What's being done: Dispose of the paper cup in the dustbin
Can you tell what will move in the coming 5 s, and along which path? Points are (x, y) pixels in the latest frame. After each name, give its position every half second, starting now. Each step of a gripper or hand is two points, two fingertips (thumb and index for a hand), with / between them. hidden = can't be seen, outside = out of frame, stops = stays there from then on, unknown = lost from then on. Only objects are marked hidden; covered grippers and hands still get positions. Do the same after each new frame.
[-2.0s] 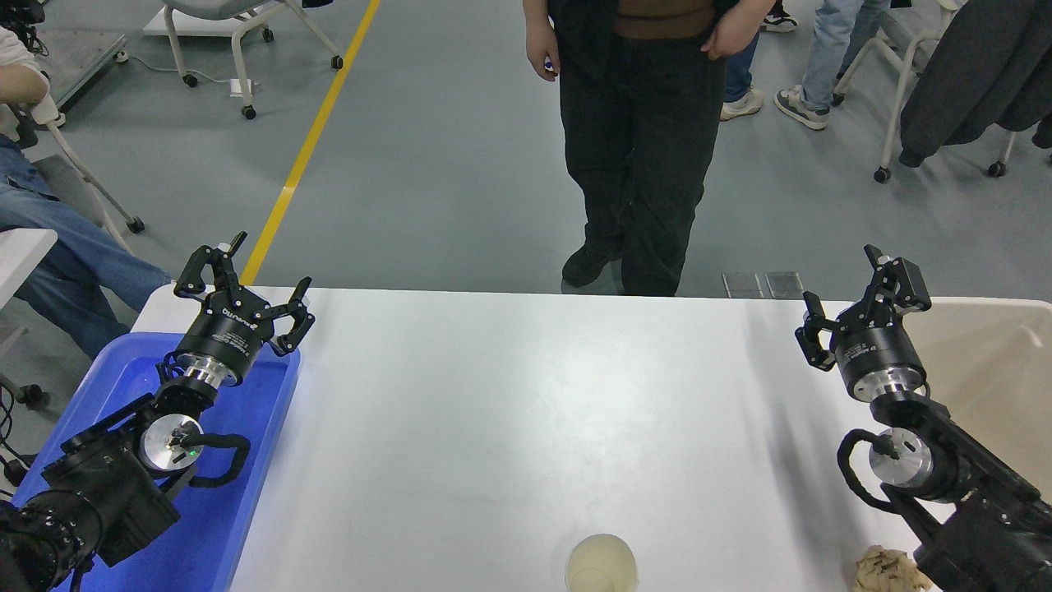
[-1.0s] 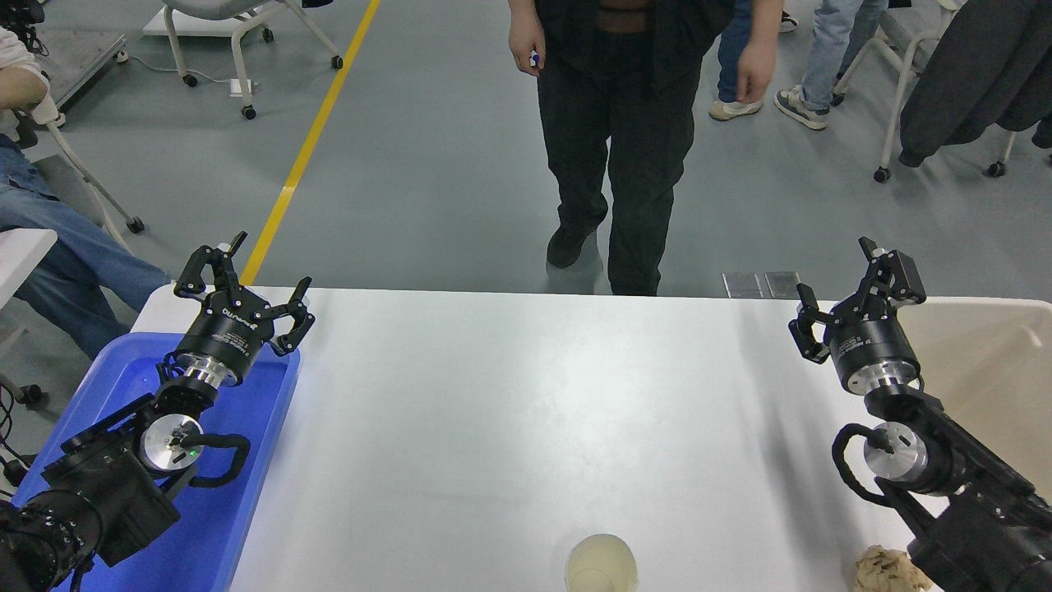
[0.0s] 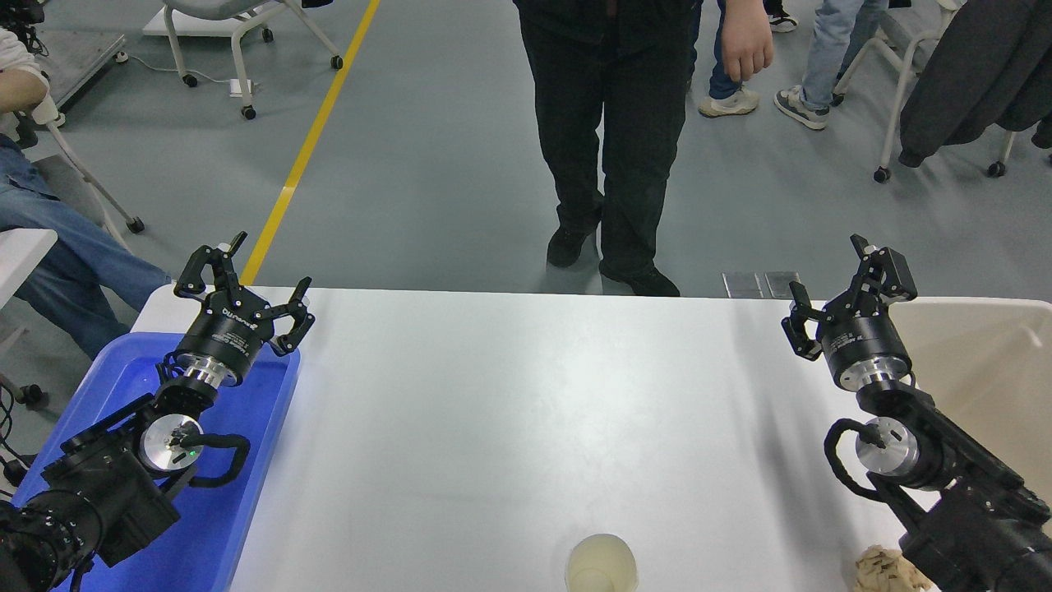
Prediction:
human hand on the left: outside outside outside outside outside outside (616, 5)/(620, 13) (501, 71)/(491, 85) (479, 64)/(472, 77) (452, 50)/(453, 65) (533, 69)/(522, 77)
human hand on the right: (727, 66)/(733, 81) (728, 67)/(731, 87) (758, 62)/(762, 79) (737, 63)/(741, 81) (771, 51)/(764, 65) (788, 36)/(789, 49) outside outside outside outside outside
robot's right gripper: (859, 233)/(801, 275) (849, 222)/(796, 267) (814, 182)/(778, 235) (718, 167)/(731, 216) (639, 255)/(686, 262) (595, 365)/(642, 339) (579, 446)/(621, 405) (611, 503)/(654, 463) (603, 538)/(644, 502) (585, 572)/(625, 532) (594, 571)/(626, 539)

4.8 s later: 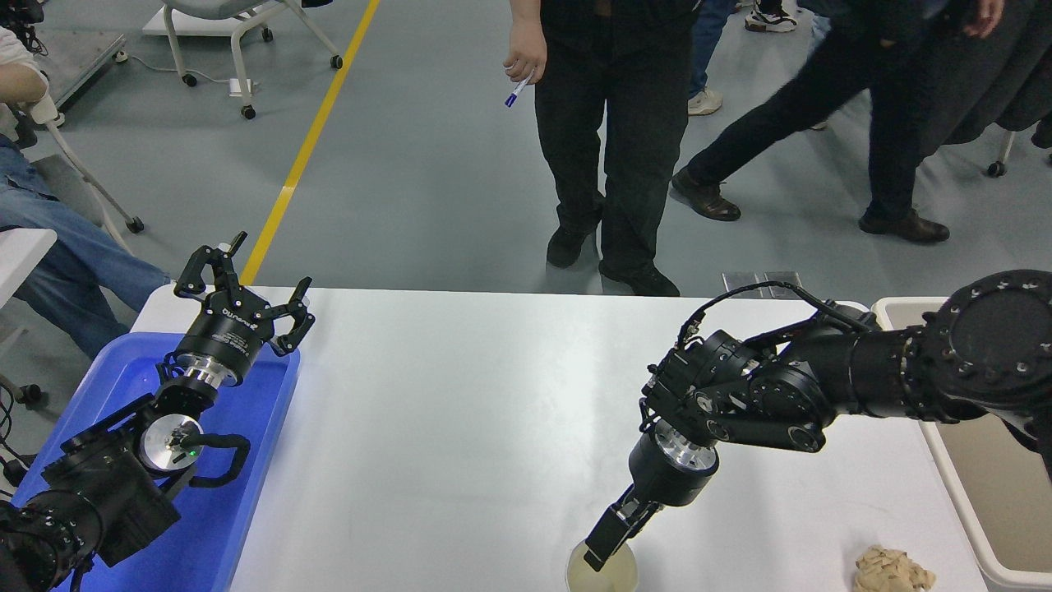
white paper cup: (602, 569) (602, 569) (602, 564) (598, 548) (577, 465) (562, 332) (577, 243) (713, 157) (878, 175) (971, 202) hidden
human hand on the left: (539, 74)/(524, 82) (524, 61)/(520, 71) (509, 63)/(505, 76) (472, 61)/(468, 75) (452, 39)/(445, 53) (474, 52)/(469, 66) (477, 52)/(472, 65) outside outside outside (467, 49)/(463, 61)
human hand on the right: outside (615, 41)/(620, 59) (640, 56)/(644, 73) (607, 48)/(610, 66) (643, 35)/(648, 46) (629, 44)/(635, 57) (625, 20)/(632, 30) outside outside outside outside
robot's right gripper: (590, 570)/(625, 535) (601, 571)/(621, 550) (613, 559)/(613, 559) (612, 541)/(612, 541) (593, 463)/(593, 463) (577, 328)/(577, 328) (594, 255)/(594, 255) (714, 159)/(714, 159) (890, 172)/(890, 172) outside outside

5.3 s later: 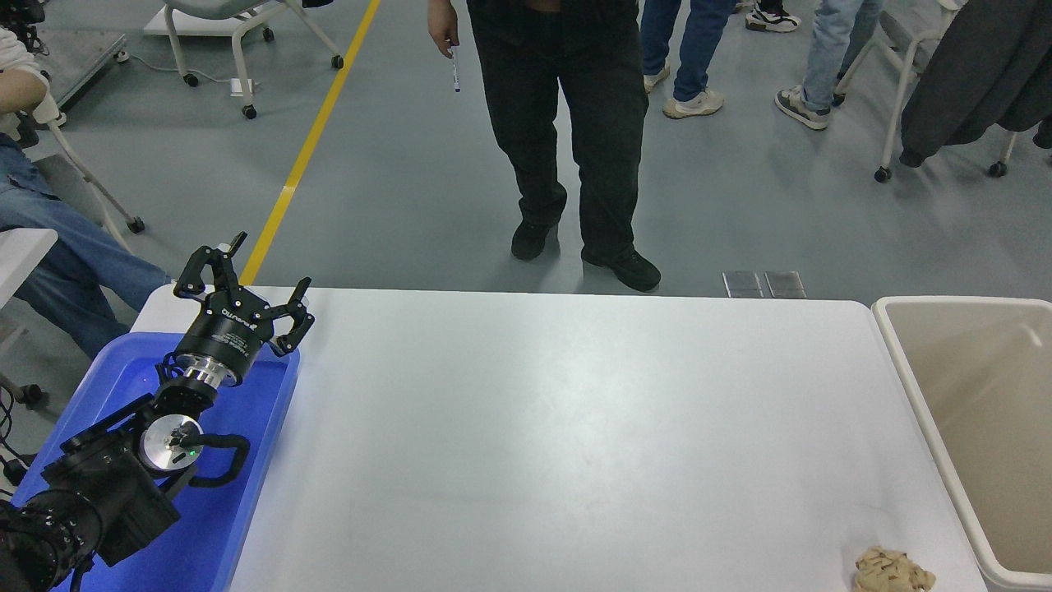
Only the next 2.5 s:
human hand on the left: (455, 43)/(450, 58) (466, 47)/(460, 60) (468, 51)/(462, 63) (468, 54)/(465, 67) (474, 54)/(469, 67) (478, 54)/(473, 66)
robot's right gripper: outside (1041, 430)/(1041, 430) (1004, 402)/outside (1013, 325)/outside (996, 205)/(1005, 271) (966, 48)/(920, 123)

